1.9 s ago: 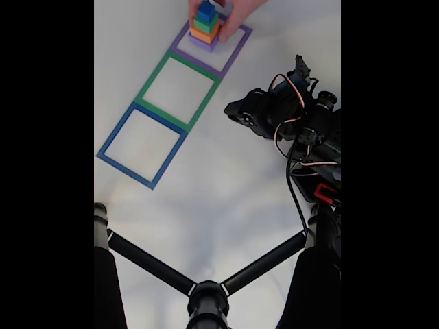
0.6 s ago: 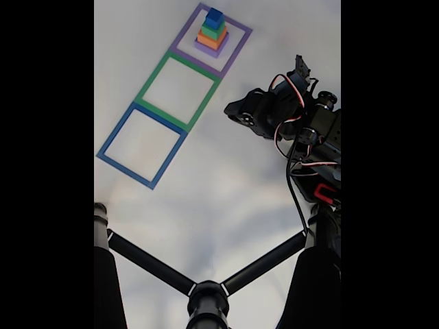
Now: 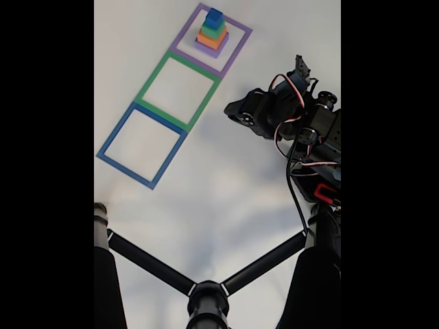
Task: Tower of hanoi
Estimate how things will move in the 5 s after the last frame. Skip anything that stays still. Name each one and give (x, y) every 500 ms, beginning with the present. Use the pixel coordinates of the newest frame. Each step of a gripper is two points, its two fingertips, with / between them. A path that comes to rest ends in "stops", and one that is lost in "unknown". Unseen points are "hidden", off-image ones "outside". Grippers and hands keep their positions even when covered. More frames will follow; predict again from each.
black robot gripper: (225, 111)/(228, 106) (225, 111)/(229, 106) (225, 111)/(229, 106) (223, 108)/(226, 103) (210, 92)/(213, 88) (204, 73)/(207, 70) (225, 44)/(229, 41) (240, 30)/(245, 26) (233, 34)/(251, 21) (211, 30)/(251, 5) (204, 28)/(245, 2)

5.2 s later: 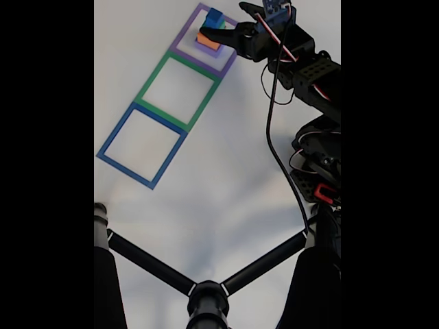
small blue cube: (214, 19) (214, 19) (214, 19) (214, 19) (213, 19) (212, 19) (211, 16) (210, 5) (218, 8) (208, 41) (197, 68)
black robot gripper: (200, 29)/(240, 4) (195, 37)/(232, 12) (189, 34)/(225, 8) (189, 30)/(220, 8) (193, 25)/(216, 9) (197, 22)/(214, 10) (199, 19)/(213, 9) (198, 10)/(213, 0) (205, 18)/(222, 6) (197, 49)/(213, 33) (187, 74)/(201, 58)

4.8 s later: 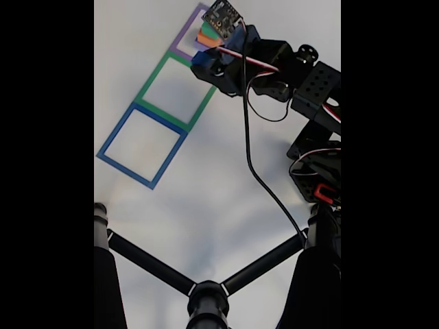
small blue cube: (202, 60) (190, 79) (185, 82) (180, 84) stops
black robot gripper: (191, 67)/(207, 50) (180, 84)/(192, 70) (176, 87)/(187, 73) (171, 89)/(181, 76) (165, 94)/(181, 72) (180, 58)/(191, 44) (225, 22)/(233, 14) (248, 9)/(261, 1) (228, 15)/(259, 0) (206, 26)/(247, 4) (196, 37)/(235, 12)

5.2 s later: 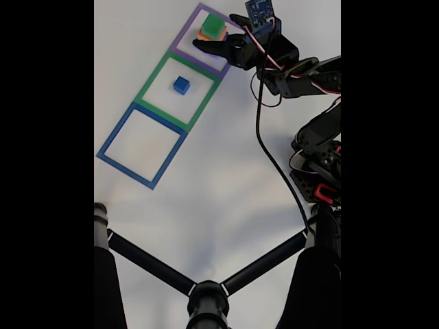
green cube: (213, 27) (213, 27) (213, 27) (212, 25) (209, 23) (204, 8) (214, 37) (206, 70) (178, 102) (158, 126) (153, 135)
black robot gripper: (193, 42)/(230, 16) (190, 42)/(225, 16) (189, 38)/(221, 15) (198, 29)/(220, 16) (198, 27)/(217, 15) (192, 18)/(214, 4) (204, 52)/(224, 24) (196, 85)/(212, 55) (169, 114)/(180, 89) (151, 137)/(158, 115) (145, 146)/(151, 123)

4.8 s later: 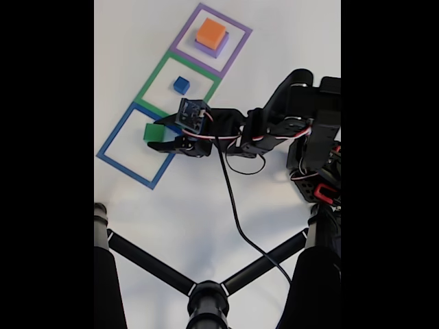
green cube: (154, 134) (150, 137) (145, 141) stops
black robot gripper: (148, 144)/(154, 123) (140, 150)/(146, 123) (132, 156)/(138, 123) (163, 121)/(169, 95) (219, 58)/(226, 47) (205, 72)/(220, 51) (190, 85)/(214, 56) (177, 93)/(201, 62) (164, 99)/(186, 68) (165, 105)/(185, 75) (170, 98)/(184, 77)

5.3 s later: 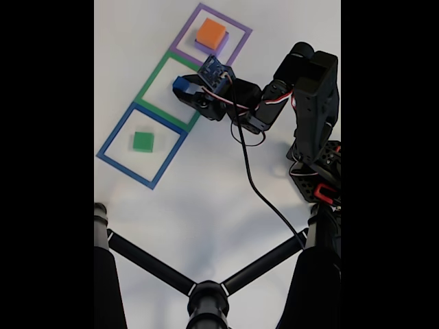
small blue cube: (181, 84) (178, 81) (173, 67) (176, 83) (179, 99) (165, 115) (158, 127) (153, 131) (144, 135) stops
black robot gripper: (174, 89)/(183, 77) (170, 86)/(180, 73) (165, 75)/(177, 57) (168, 92)/(178, 72) (172, 109)/(179, 87) (159, 125)/(165, 106) (153, 135)/(157, 117) (147, 139)/(151, 121) (138, 143)/(142, 126) (136, 145)/(140, 128) (134, 155)/(140, 128)

